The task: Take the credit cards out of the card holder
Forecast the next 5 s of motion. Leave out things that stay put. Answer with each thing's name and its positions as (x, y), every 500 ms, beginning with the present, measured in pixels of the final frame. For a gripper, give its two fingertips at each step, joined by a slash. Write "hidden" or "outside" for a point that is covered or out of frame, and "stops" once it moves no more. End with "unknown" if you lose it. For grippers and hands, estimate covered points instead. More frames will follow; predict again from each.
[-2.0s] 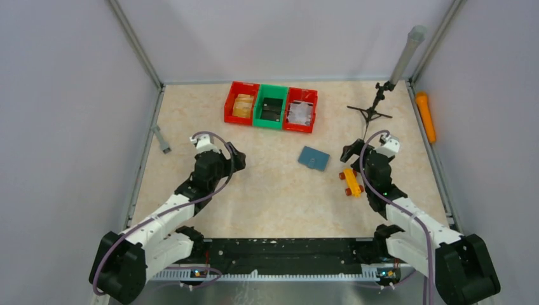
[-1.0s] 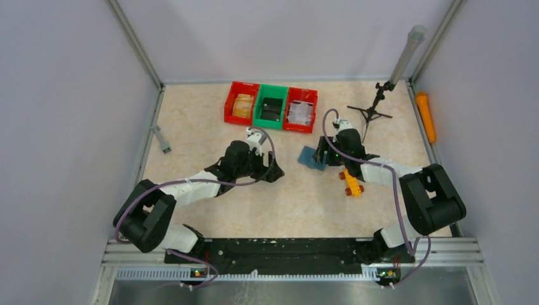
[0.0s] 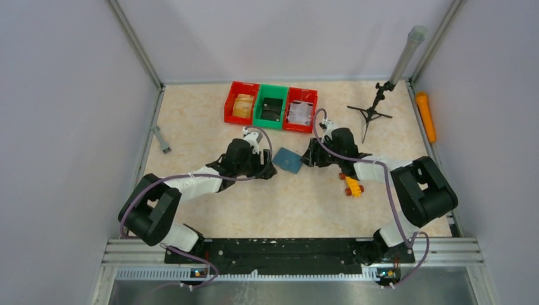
blue card holder: (288, 160) (287, 160) (282, 161) (279, 162) (277, 163) (277, 163) (279, 165) (275, 163) (277, 163) stops
robot's left gripper: (262, 170)/(276, 171) (264, 171)/(277, 172) (263, 169)/(270, 168) (264, 169)/(268, 169) (266, 170)/(272, 169) (268, 171)/(273, 170) (274, 170)/(274, 170) (273, 167)/(273, 167) (277, 170)/(277, 170) (266, 170)/(276, 171) (270, 169)/(279, 170)
robot's right gripper: (300, 160)/(309, 159) (296, 161)/(306, 160) (289, 168)/(298, 165) (291, 165)/(300, 162) (285, 168)/(291, 166) (285, 170)/(291, 168) (283, 169)/(292, 167) (286, 166)/(296, 166) (289, 166)/(299, 165) (286, 166)/(295, 165) (285, 168)/(286, 168)

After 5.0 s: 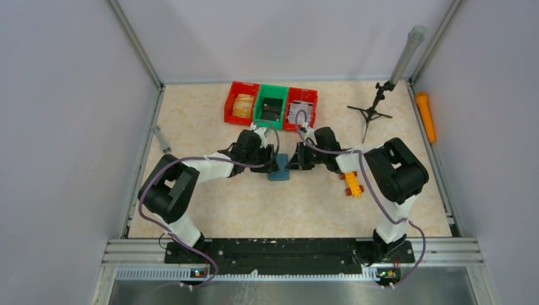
robot's left gripper: (270, 169)/(279, 170) (261, 168)/(275, 170) (261, 166)/(273, 169) (261, 167)/(277, 170) (262, 166)/(275, 168) (251, 164)/(256, 164) (251, 169)/(265, 169) (264, 169)/(279, 171) (260, 167)/(265, 167) (259, 170)/(260, 170) (260, 171)/(265, 171)

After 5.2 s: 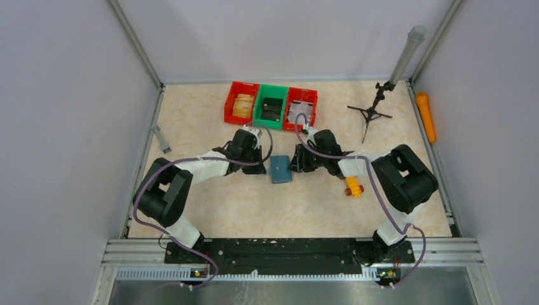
robot's right gripper: (288, 168)/(294, 167) (281, 168)/(295, 164) (280, 166)/(292, 162) (277, 173)/(290, 166) (281, 167)/(292, 163) (281, 167)/(297, 161) (281, 171)/(295, 164) (293, 165)/(295, 164) (293, 161)/(309, 159) (299, 158)/(319, 157) (306, 149)/(325, 146)

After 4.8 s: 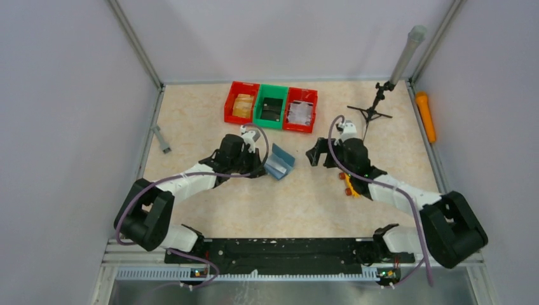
robot's left gripper: (266, 172)/(266, 172) (267, 172)/(267, 172) (265, 168)/(265, 168) (258, 165)/(263, 165) (261, 172)/(272, 169) (270, 171)/(271, 170) (272, 167)/(272, 167) (276, 171)/(276, 171) stops
robot's right gripper: (308, 152)/(328, 151) (283, 141)/(301, 132) (280, 166)/(293, 157) (291, 163)/(291, 163) (293, 162)/(294, 162) (290, 163)/(290, 163) (280, 170)/(295, 164) (278, 172)/(292, 165) (277, 176)/(291, 167) (278, 173)/(294, 164) (291, 164)/(304, 158)

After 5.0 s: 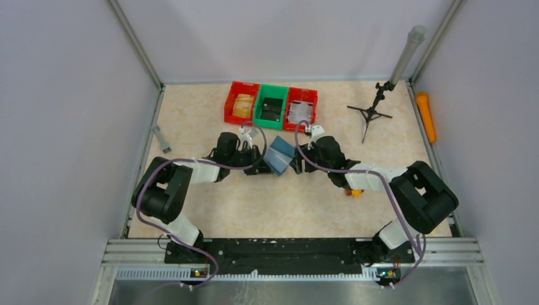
blue card holder: (280, 156) (280, 157) (284, 159) (284, 159) (283, 160) (283, 160) (283, 160) (289, 162) (288, 163) (287, 158) (288, 163)
robot's left gripper: (274, 171)/(274, 171) (277, 172)/(277, 172) (278, 175)/(278, 175) (278, 176)/(278, 176) (278, 176)/(278, 176) (278, 176)/(278, 176) (278, 176)/(278, 176) (283, 178)/(283, 178) (274, 177)/(274, 177) (268, 173)/(268, 173) (276, 181)/(276, 181)
robot's right gripper: (291, 163)/(305, 158) (286, 167)/(303, 158) (284, 171)/(300, 160) (285, 172)/(303, 159) (284, 170)/(301, 158) (282, 173)/(299, 160) (283, 172)/(299, 160) (294, 161)/(310, 154) (291, 168)/(308, 161) (291, 164)/(307, 159) (307, 155)/(321, 155)

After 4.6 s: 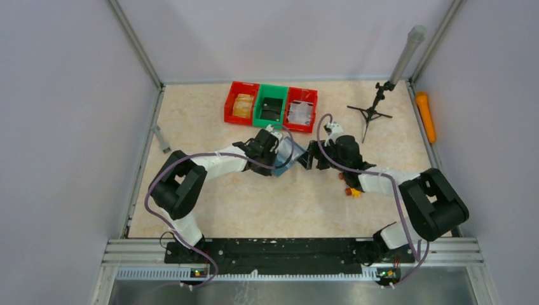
blue card holder: (287, 157) (288, 166) (290, 171) (290, 171) (286, 173) (283, 172) (281, 171) stops
robot's left gripper: (269, 173)/(269, 173) (275, 183)/(275, 183) (258, 175)/(271, 177) (268, 171)/(280, 172) (271, 173)/(274, 173) (269, 173)/(269, 173) stops
robot's right gripper: (298, 159)/(314, 156) (307, 156)/(321, 157) (302, 160)/(312, 161) (295, 164)/(304, 164) (293, 165)/(302, 165) (294, 162)/(307, 162) (292, 163)/(298, 163) stops

